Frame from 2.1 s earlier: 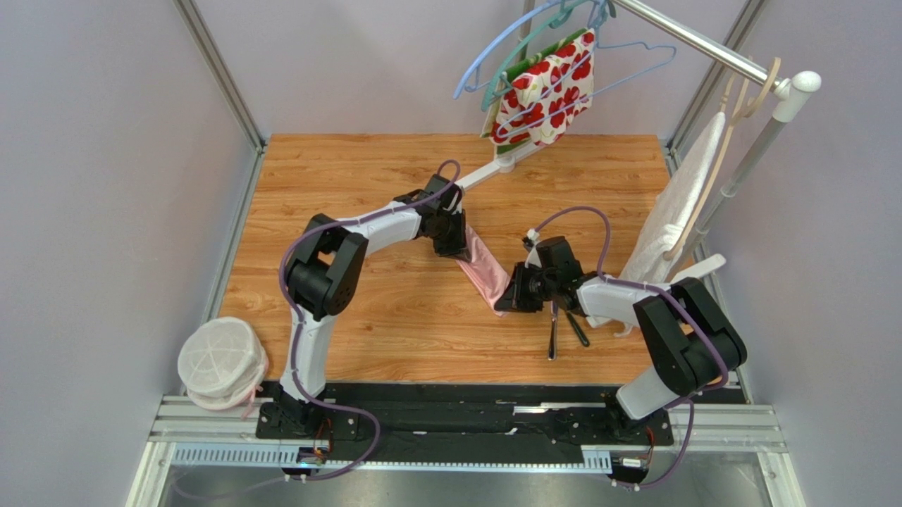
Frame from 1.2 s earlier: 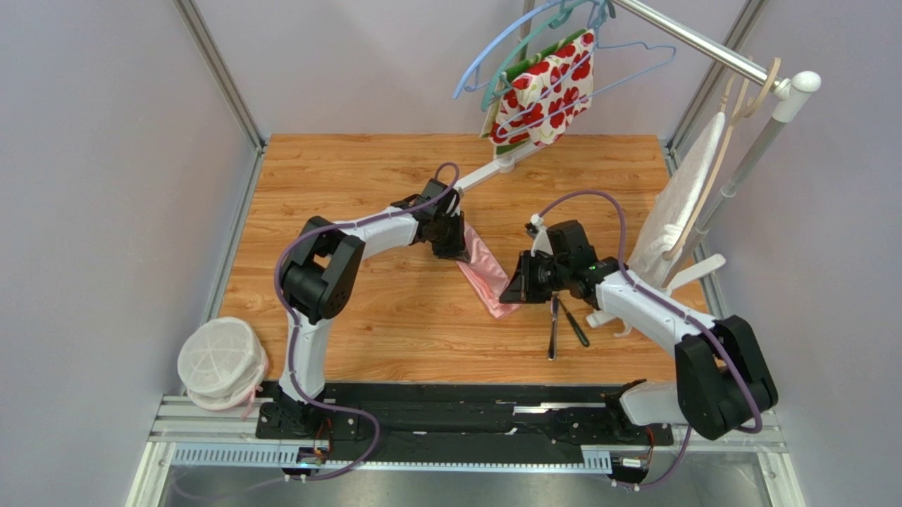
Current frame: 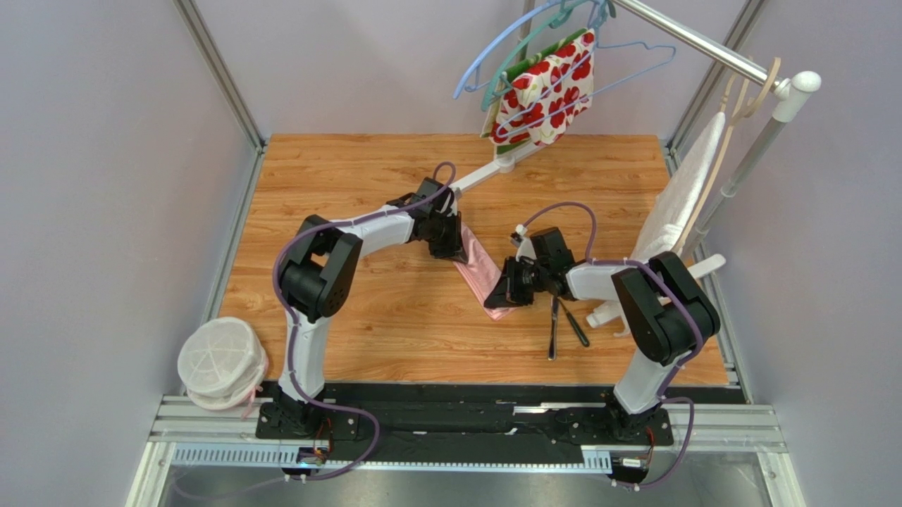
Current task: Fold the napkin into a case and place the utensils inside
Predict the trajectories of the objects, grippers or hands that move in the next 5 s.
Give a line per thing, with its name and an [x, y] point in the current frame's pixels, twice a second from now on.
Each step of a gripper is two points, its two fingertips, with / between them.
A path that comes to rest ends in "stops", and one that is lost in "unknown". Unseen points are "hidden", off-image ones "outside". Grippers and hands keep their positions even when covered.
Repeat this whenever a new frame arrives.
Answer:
pink napkin: [482, 272] [472, 275] [472, 275] [478, 276] [478, 277] [481, 276] [482, 276] [483, 277] [480, 277] [435, 270] [407, 269]
robot's left gripper: [466, 260]/[466, 260] [467, 237]/[467, 237] [462, 242]/[462, 242] [463, 228]/[463, 228] [446, 234]/[446, 234] [432, 229]/[435, 228] [403, 258]/[407, 257] [400, 270]/[404, 269] stops
robot's right gripper: [485, 305]/[485, 305] [486, 305]/[486, 305] [488, 308]/[488, 308] [489, 298]/[489, 298] [493, 300]/[493, 300] [483, 289]/[508, 287] [457, 287]/[485, 267] [461, 287]/[483, 269] [471, 272]/[471, 272] [439, 250]/[439, 250] [407, 251]/[407, 251]

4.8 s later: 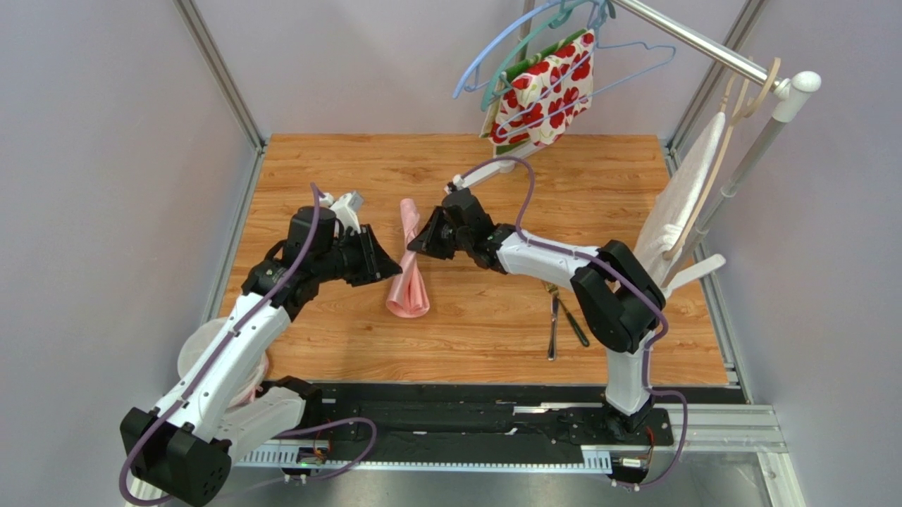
pink napkin: [407, 266] [407, 275] [416, 279] [419, 281] [418, 282] [420, 282] [426, 279] [425, 272] [427, 270] [427, 263] [424, 259]
robot's left gripper: [397, 270]/[401, 269] [398, 273]/[402, 273] [416, 276]/[417, 276] [427, 301]/[427, 301] [421, 310]/[421, 310] [415, 321]/[416, 320] [405, 317]/[405, 317] [374, 277]/[375, 277] [397, 283]/[397, 283] [387, 260]/[387, 260] [407, 245]/[413, 244]
robot's right gripper: [411, 246]/[411, 246] [417, 259]/[417, 259] [433, 263]/[445, 278] [436, 244]/[448, 245] [434, 258]/[439, 259] [437, 259]/[442, 261] [445, 267]/[450, 269] [452, 266]/[457, 270] [448, 244]/[459, 249] [506, 266]/[539, 270] [543, 318]/[571, 321]

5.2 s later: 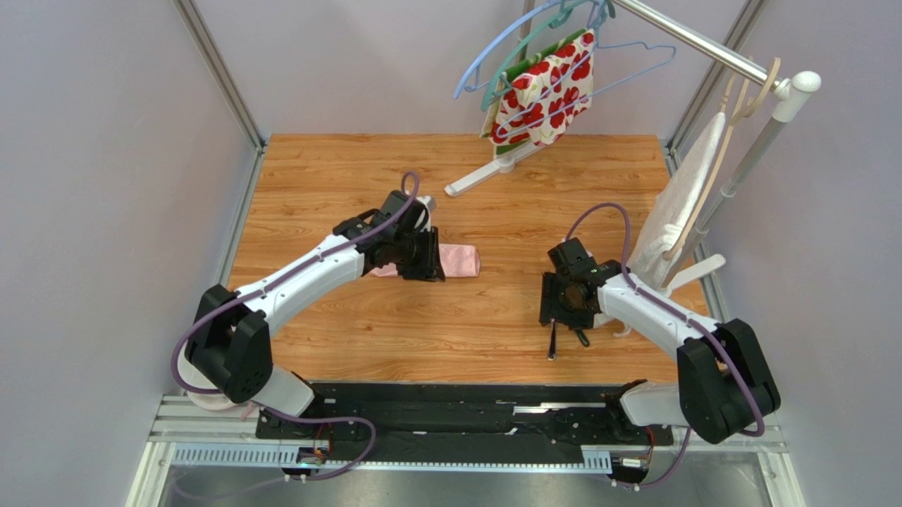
gold fork with dark handle: [568, 313] [568, 313] [563, 313] [554, 311] [553, 310] [548, 308] [506, 289] [465, 307] [459, 321] [451, 314] [390, 262]
metal table knife: [554, 323] [554, 323] [555, 322] [547, 318] [547, 318] [543, 314] stops
robot's left gripper: [435, 277]/[443, 277] [436, 278]/[444, 278] [445, 286]/[452, 287] [454, 288]/[461, 288] [475, 276]/[482, 274] [476, 279]/[483, 277] [461, 272]/[469, 273] [410, 263]/[428, 270] [421, 280]/[434, 287] [427, 284]/[427, 284] [352, 254]/[352, 254]
robot's right gripper: [543, 324]/[568, 327] [547, 304]/[571, 308] [557, 314]/[570, 315] [554, 311]/[554, 311] [539, 302]/[550, 303] [544, 328]/[548, 328] [517, 298]/[518, 298] [474, 325]/[474, 325] [468, 339]/[468, 339] [465, 335]/[467, 333] [489, 253]/[513, 258]

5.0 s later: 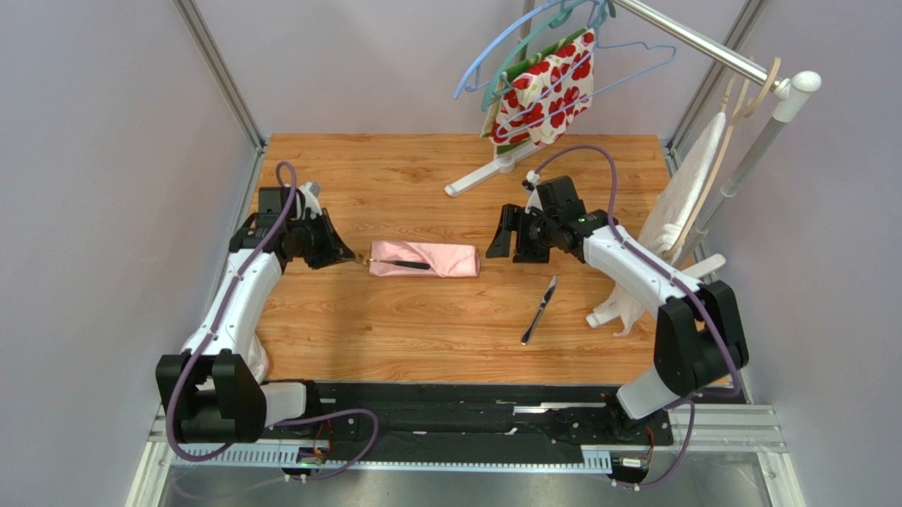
gold fork with dark handle: [390, 262] [383, 255] [382, 258] [386, 262] [392, 263] [397, 261] [404, 258] [415, 260] [421, 263] stops
robot's left gripper: [354, 256]/[354, 256] [348, 250]/[348, 250] [348, 254]/[348, 254] [354, 258]/[354, 258] [357, 260]/[357, 260] [362, 256]/[362, 256] [377, 258]/[377, 258] [387, 257]/[387, 257] [390, 259]/[390, 259] [387, 265]/[387, 265] [389, 268]/[389, 268]
robot's right gripper: [489, 255]/[513, 259] [496, 254]/[507, 259] [492, 248]/[498, 251] [489, 248]/[495, 251] [483, 248]/[490, 251] [482, 247]/[488, 251] [482, 248]/[487, 250] [481, 247]/[486, 250] [481, 247]/[486, 250] [492, 245]/[503, 248] [434, 235]/[434, 235]

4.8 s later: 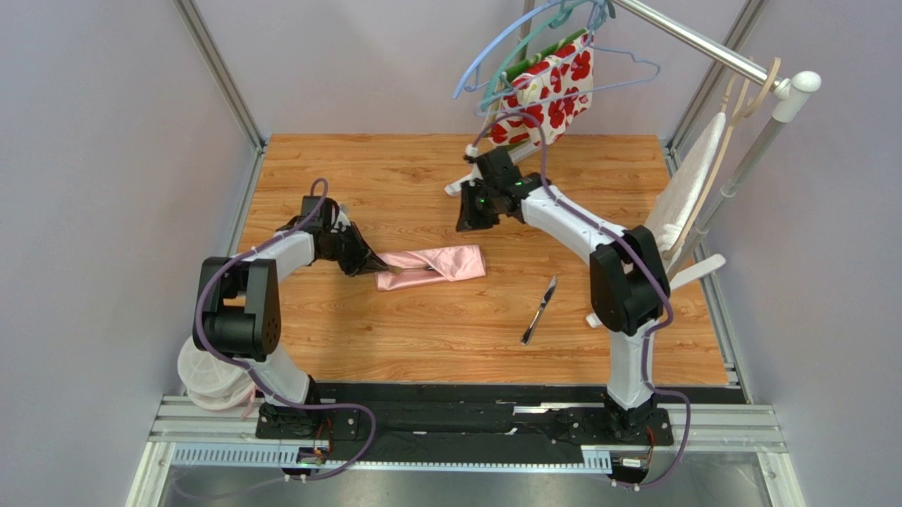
metal table knife: [540, 311] [540, 311] [540, 311] [540, 311] [540, 311] [540, 311] [540, 311] [540, 311] [530, 307] [515, 304] [515, 306]
robot's left gripper: [388, 267]/[388, 267] [389, 271]/[389, 271] [392, 274]/[392, 274] [398, 278]/[398, 278] [403, 277]/[403, 277] [381, 283]/[399, 269] [384, 273]/[409, 267] [423, 294]/[447, 296] [427, 293]/[451, 295] [463, 282]/[485, 284] [491, 289]/[512, 289]
robot's right gripper: [460, 230]/[462, 230] [433, 253]/[433, 253] [437, 264]/[437, 264] [437, 264]/[437, 264] [437, 264]/[437, 264] [436, 263]/[436, 263] [446, 246]/[476, 242] [527, 308]/[562, 316] [524, 315]/[539, 320] [512, 310]/[512, 310] [515, 314]/[515, 314]

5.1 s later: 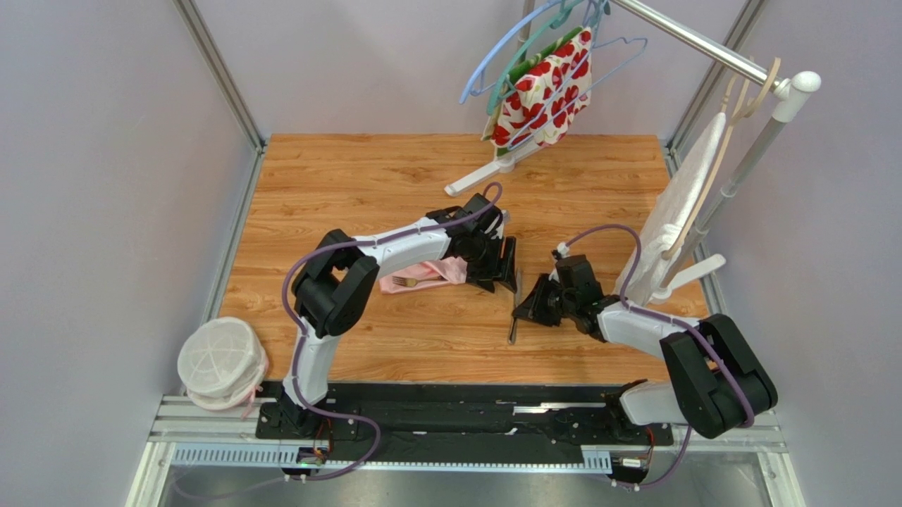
metal table knife: [516, 307] [518, 312] [521, 317] [525, 319] [520, 323] [524, 321] [524, 304] [467, 279] [444, 301] [438, 309] [424, 295]
robot's left gripper: [496, 291]/[517, 291] [506, 296]/[523, 295] [526, 300]/[540, 298] [531, 299]/[531, 299] [528, 302]/[528, 302] [530, 298]/[530, 298] [509, 286]/[517, 286] [416, 259]/[437, 258] [415, 309]/[429, 307] [419, 314]/[426, 312] [411, 302]/[411, 302]
robot's right gripper: [515, 315]/[515, 316] [517, 320]/[517, 320] [520, 324]/[521, 324] [523, 325]/[524, 326] [523, 322]/[541, 329] [510, 323]/[524, 327] [513, 317]/[515, 317] [474, 298]/[475, 296] [461, 313]/[461, 311] [460, 313]/[460, 310] [460, 315]/[472, 275]

